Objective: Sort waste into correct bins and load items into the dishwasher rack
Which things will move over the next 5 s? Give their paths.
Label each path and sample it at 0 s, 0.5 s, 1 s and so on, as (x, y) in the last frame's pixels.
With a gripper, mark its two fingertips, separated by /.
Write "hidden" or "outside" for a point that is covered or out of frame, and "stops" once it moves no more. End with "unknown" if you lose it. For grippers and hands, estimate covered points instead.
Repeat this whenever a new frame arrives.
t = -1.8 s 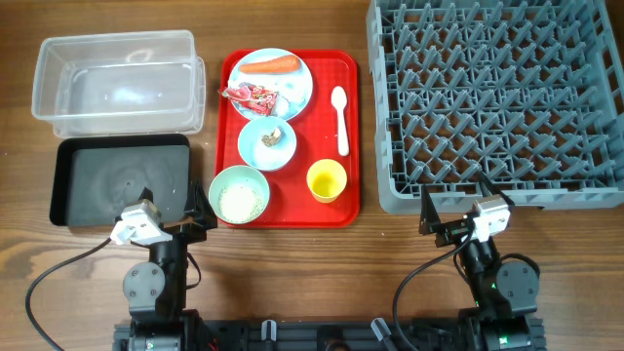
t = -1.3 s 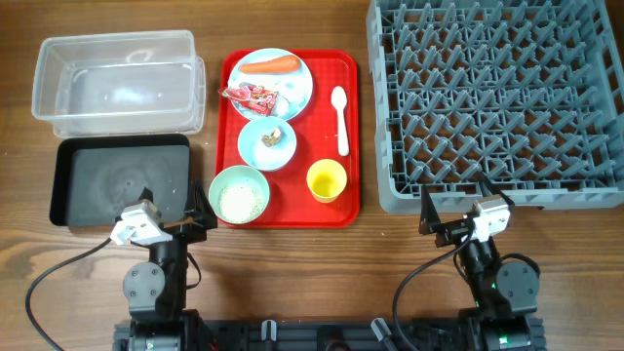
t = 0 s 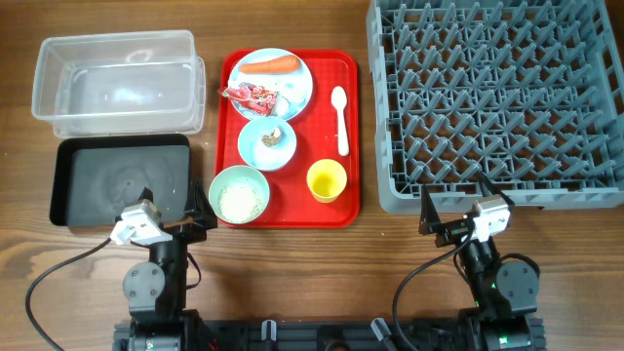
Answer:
robot's left gripper: (150, 190)/(195, 178) (150, 190)/(195, 178) (150, 190)/(195, 178) (150, 190)/(195, 178) (150, 190)/(195, 178) (152, 168)/(204, 175) (163, 100)/(214, 106) (227, 73)/(274, 72) (258, 106)/(299, 100) (258, 99)/(296, 90) (277, 99)/(277, 98)
robot's right gripper: (424, 186)/(477, 173) (424, 186)/(477, 173) (424, 186)/(477, 173) (424, 186)/(477, 173) (425, 186)/(477, 173) (445, 177)/(509, 160) (451, 121)/(525, 90) (420, 105)/(477, 80) (412, 112)/(463, 95) stops

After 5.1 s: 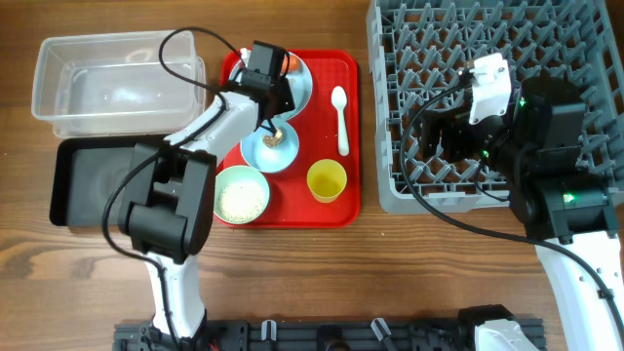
light blue bowl: (269, 146) (269, 146) (269, 146) (269, 146) (269, 146) (269, 146) (235, 146) (202, 146) (153, 165) (133, 164) (122, 144)
brown food scrap: (274, 137) (274, 137) (274, 137) hidden hidden hidden hidden hidden (147, 171) hidden hidden
robot's left gripper: (276, 97)/(276, 97) (195, 48)/(196, 48) (123, 77)/(162, 50) (167, 88)/(207, 70) (268, 128)/(306, 134) (297, 147)/(315, 152) (297, 150)/(297, 150) (245, 133)/(245, 133) (172, 144)/(172, 144) (131, 147)/(131, 147) (108, 129)/(108, 129)

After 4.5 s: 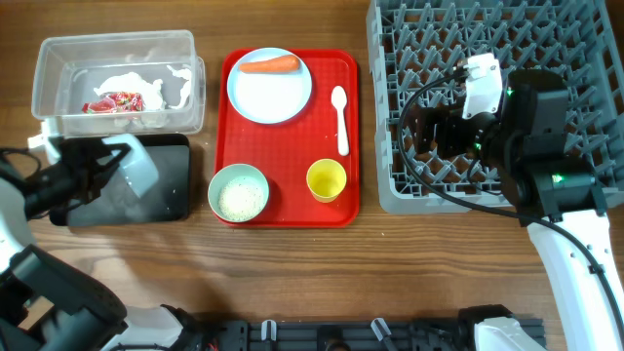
light blue bowl: (133, 164) (122, 144) (118, 137) hidden hidden (284, 147) stops
green bowl: (238, 193) (238, 193) (238, 193) (238, 193) (238, 193) (238, 193) (238, 193) (238, 194) (226, 191) (165, 164) (118, 145)
white rice: (240, 201) (240, 201) (240, 201) (240, 201) (240, 201) (240, 201) (240, 201) hidden (227, 197) (165, 174) (118, 169)
robot's left gripper: (131, 147)/(131, 147) (108, 129)/(108, 129) (103, 124)/(103, 124) (251, 106)/(251, 106) (296, 137)/(296, 137) (292, 144)/(315, 153) (256, 168)/(284, 171) (262, 203)/(276, 204) (268, 195)/(268, 195) (181, 148)/(181, 148) (122, 129)/(122, 129)
robot's right gripper: (407, 114)/(456, 102) (407, 113)/(456, 102) (407, 113)/(456, 102) (407, 115)/(456, 104) (420, 117)/(475, 105) (446, 124)/(510, 109) (443, 128)/(506, 112) (442, 130)/(505, 114) (442, 130)/(505, 114) (442, 132)/(504, 116) (438, 130)/(498, 116)

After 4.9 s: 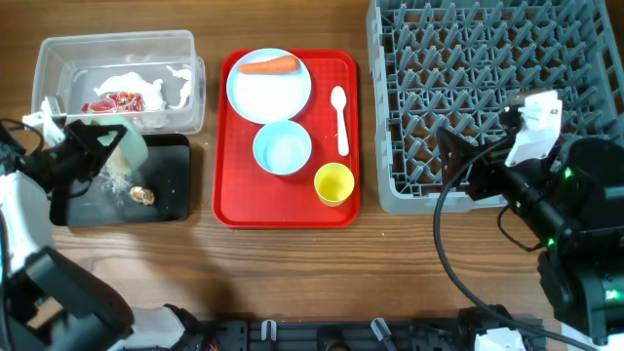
green bowl: (119, 145) (113, 144) (108, 143) (123, 139) (152, 132) (164, 134) (173, 123) (196, 129) (228, 163) (258, 194) (258, 194)
white rice: (118, 168) (118, 175) (118, 182) stops
robot's left gripper: (125, 129)/(125, 129) (99, 127)/(99, 127) (99, 128)/(99, 128) (98, 126)/(98, 126) (151, 116)/(151, 116) (187, 135)/(187, 135) (191, 109)/(191, 109) (227, 133)/(227, 133) (270, 186)/(271, 186) (281, 198)/(295, 200) (280, 138)/(323, 143)
robot's right gripper: (439, 131)/(499, 116) (436, 133)/(496, 119) (436, 134)/(495, 120) (436, 136)/(495, 122) (436, 138)/(494, 124) (435, 139)/(494, 125) (435, 142)/(493, 128) (435, 143)/(493, 129) (435, 142)/(493, 128) (434, 139)/(492, 125) (432, 123)/(488, 110)

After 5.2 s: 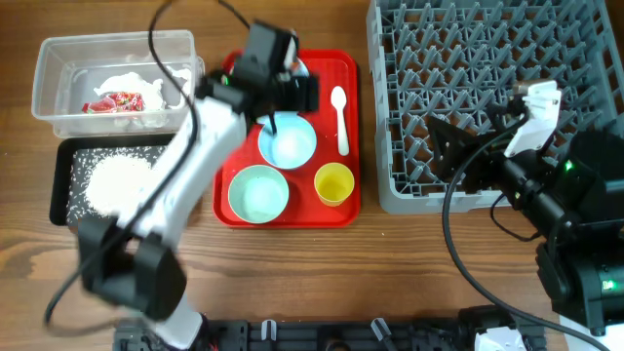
light blue bowl: (287, 141) (287, 141) (287, 141) (287, 141) (287, 141) (287, 141) (287, 141) (288, 143) (295, 151) (305, 160) (305, 160)
carrot: (271, 65) (271, 65) (271, 65) (270, 66) (270, 67) (269, 67) (270, 68) (270, 70) (271, 79) (272, 86) (192, 126)
light blue plate: (269, 86) (269, 86) (269, 86) (268, 86) (266, 86) (265, 87) (265, 87) (266, 89) (272, 97) (287, 95) (287, 95)
robot's left gripper: (272, 88)/(315, 88) (252, 75)/(280, 60) (252, 71)/(279, 54) (255, 77)/(274, 67) (252, 88)/(284, 72) (257, 47)/(291, 61) (263, 52)/(290, 76) (266, 59)/(287, 78) (262, 79)/(281, 97) (270, 88)/(273, 90) (221, 78)/(227, 79)
robot's right gripper: (430, 120)/(485, 108) (421, 122)/(474, 113) (412, 123)/(462, 115) stops

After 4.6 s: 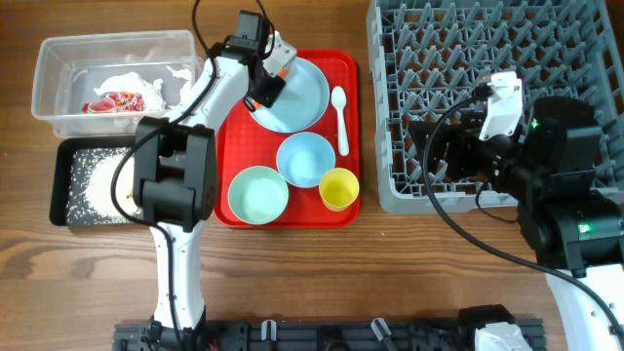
carrot: (271, 86) (179, 132) (121, 155) (128, 160) (140, 167) stops
robot's left gripper: (268, 87)/(272, 90) (205, 99)/(211, 99) (109, 153)/(114, 149) (134, 174)/(135, 169) (130, 166)/(133, 152) (136, 132)/(166, 103) (243, 125)/(287, 125) (261, 144)/(297, 151) (275, 147)/(309, 158) (305, 175)/(331, 191) (324, 183)/(327, 185)
robot's right gripper: (411, 125)/(461, 117) (411, 125)/(461, 116) (409, 127)/(458, 120) (408, 126)/(456, 119) (408, 126)/(456, 119) (408, 125)/(456, 119) (405, 122)/(452, 114) (403, 126)/(450, 118) (376, 137)/(410, 133) (378, 136)/(415, 132) (378, 140)/(417, 136)

